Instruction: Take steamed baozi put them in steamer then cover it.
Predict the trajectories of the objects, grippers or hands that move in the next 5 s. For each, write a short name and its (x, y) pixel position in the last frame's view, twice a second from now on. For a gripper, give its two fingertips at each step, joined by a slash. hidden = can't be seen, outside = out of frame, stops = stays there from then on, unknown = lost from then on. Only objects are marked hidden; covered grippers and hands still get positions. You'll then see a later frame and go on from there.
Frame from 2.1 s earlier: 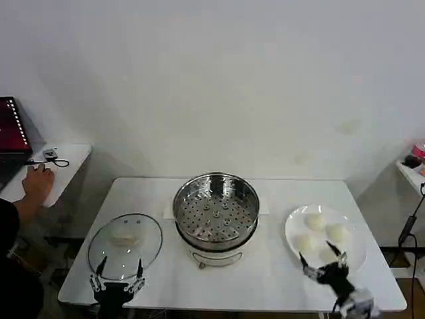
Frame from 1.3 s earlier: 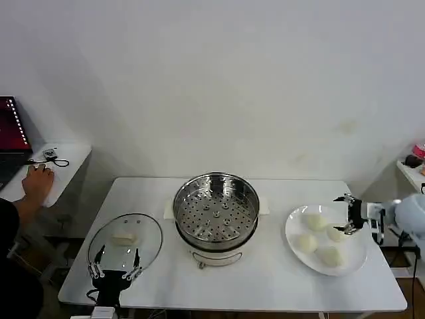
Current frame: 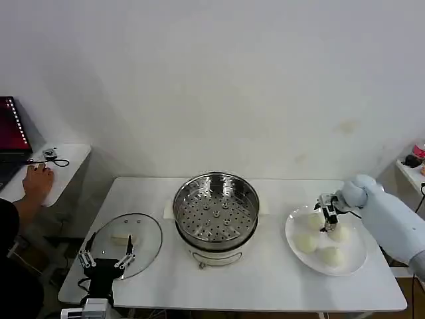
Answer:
white baozi: (316, 222) (314, 218) (299, 195) (269, 171) (224, 184) (212, 191) stops
robot's left gripper: (100, 230)/(131, 233) (100, 230)/(131, 233) (99, 229)/(130, 232) (94, 228)/(125, 231) (86, 229)/(118, 231) (83, 231)/(116, 232) (83, 231)/(116, 232) (92, 226)/(124, 229) (104, 218)/(134, 223) (104, 219)/(134, 223) (103, 222)/(133, 225)
robot's right gripper: (316, 232)/(312, 214) (316, 227)/(313, 214) (308, 193)/(304, 180) (254, 178)/(247, 165) (221, 198)/(209, 188) (218, 199)/(205, 192) (220, 200)/(202, 191) (247, 177)/(230, 162) (315, 219)/(304, 198) (315, 250)/(309, 228) (313, 253)/(308, 232)

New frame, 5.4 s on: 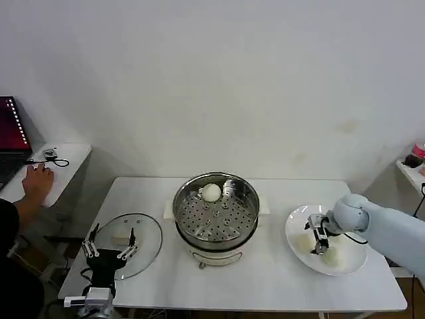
white baozi: (306, 243) (307, 234) (307, 217) (261, 179) (203, 194) (187, 206) (189, 209) stops
robot's left gripper: (103, 222)/(133, 226) (103, 221)/(133, 225) (103, 219)/(133, 223) (97, 213)/(128, 217) (90, 211)/(122, 214) (90, 211)/(122, 214) (90, 211)/(122, 215) (93, 211)/(125, 215) (104, 216)/(134, 220) (106, 221)/(135, 226) (105, 224)/(134, 229)
robot's right gripper: (308, 254)/(303, 234) (309, 252)/(305, 237) (303, 217)/(301, 201) (248, 192)/(245, 174) (199, 208)/(196, 191) (187, 217)/(186, 200) (189, 220)/(188, 199) (208, 206)/(205, 185) (289, 202)/(282, 180) (331, 242)/(323, 220) (339, 265)/(330, 243)

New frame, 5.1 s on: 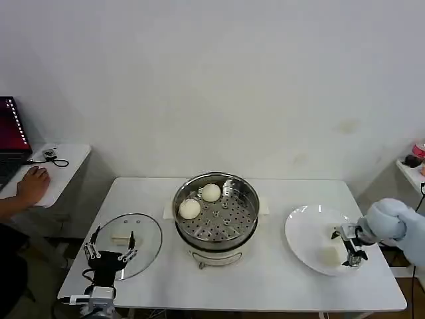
white baozi: (331, 257) (331, 245) (330, 234) (288, 211) (236, 187) (225, 206) (215, 225) (213, 229) stops
robot's left gripper: (105, 225)/(133, 229) (105, 225)/(134, 229) (104, 224)/(133, 228) (100, 220)/(129, 225) (95, 220)/(125, 224) (90, 221)/(121, 225) (90, 221)/(121, 224) (95, 219)/(125, 222) (103, 216)/(132, 221) (106, 220)/(134, 225) (104, 221)/(132, 226)
robot's right gripper: (338, 266)/(330, 244) (335, 268)/(329, 251) (332, 247)/(326, 231) (288, 192)/(283, 176) (234, 202)/(224, 188) (220, 230)/(206, 219) (222, 239)/(202, 226) (233, 211)/(217, 194) (295, 196)/(287, 175) (334, 225)/(327, 204) (348, 246)/(341, 226)

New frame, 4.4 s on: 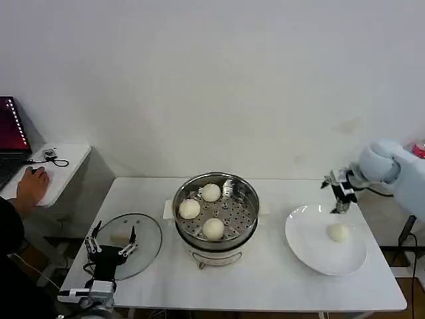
white baozi: (338, 233) (338, 233) (338, 233) (338, 233) (339, 232) (332, 203) (277, 177) (234, 195) (230, 202) stops
robot's left gripper: (106, 219)/(134, 224) (104, 222)/(133, 226) (105, 222)/(133, 226) (105, 222)/(133, 227) (106, 221)/(134, 226) (104, 217)/(133, 222) (99, 216)/(129, 220) (98, 215)/(127, 219) stops
robot's right gripper: (330, 218)/(323, 197) (346, 244)/(339, 224) (346, 247)/(340, 227) (343, 246)/(338, 227) (342, 243)/(338, 227) (329, 210)/(326, 193) (274, 190)/(270, 171) (236, 208)/(232, 189) (233, 213)/(230, 195) (232, 214)/(229, 197) (232, 212)/(228, 192)

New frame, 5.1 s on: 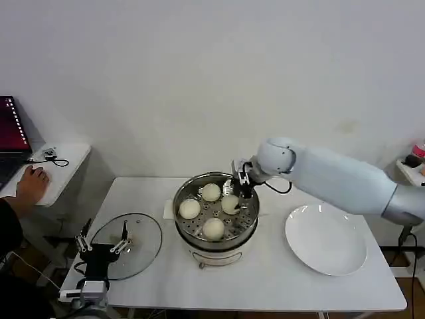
round glass lid: (126, 247) (126, 247) (126, 247) (126, 247) (126, 247) (126, 247) (126, 247) (126, 246) (126, 246) (124, 243) (127, 228)
robot's left gripper: (95, 217)/(125, 220) (101, 215)/(131, 218) (106, 222)/(134, 226) (108, 230)/(129, 242) (120, 236)/(130, 251) (120, 232)/(127, 247) (122, 225)/(127, 239) (122, 219)/(127, 234) (126, 225)/(126, 225) (126, 225)/(126, 225) (115, 216)/(115, 216)
robot's right gripper: (231, 208)/(228, 187) (232, 181)/(236, 159) (252, 151)/(272, 134) (341, 165)/(372, 160) (381, 185)/(416, 183) (392, 193)/outside (390, 199)/outside (387, 203)/(424, 203) (385, 204)/(422, 204) (383, 204)/(420, 204) (375, 204)/(411, 203)

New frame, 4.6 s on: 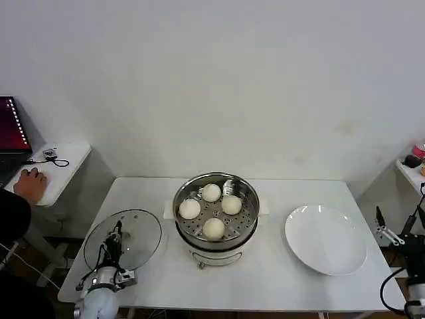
round glass lid: (123, 243) (128, 225) (133, 206) (145, 193) (188, 198) (206, 202) (213, 205) stops
robot's left gripper: (125, 224)/(125, 224) (110, 213)/(110, 213) (95, 184)/(95, 184) (140, 170)/(140, 170) (191, 175)/(191, 175) (213, 178)/(213, 178) (217, 182)/(217, 182) (220, 184)/(220, 184) (220, 184)/(220, 184) (218, 176)/(220, 194) (218, 178)/(221, 196)
robot's right gripper: (383, 203)/(420, 203) (372, 204)/(407, 203) (360, 207)/(394, 204) (347, 213)/(380, 210) (340, 218)/(372, 214) (336, 220)/(367, 217) (332, 222)/(362, 218) (329, 223)/(360, 219) (327, 224)/(357, 220) stops

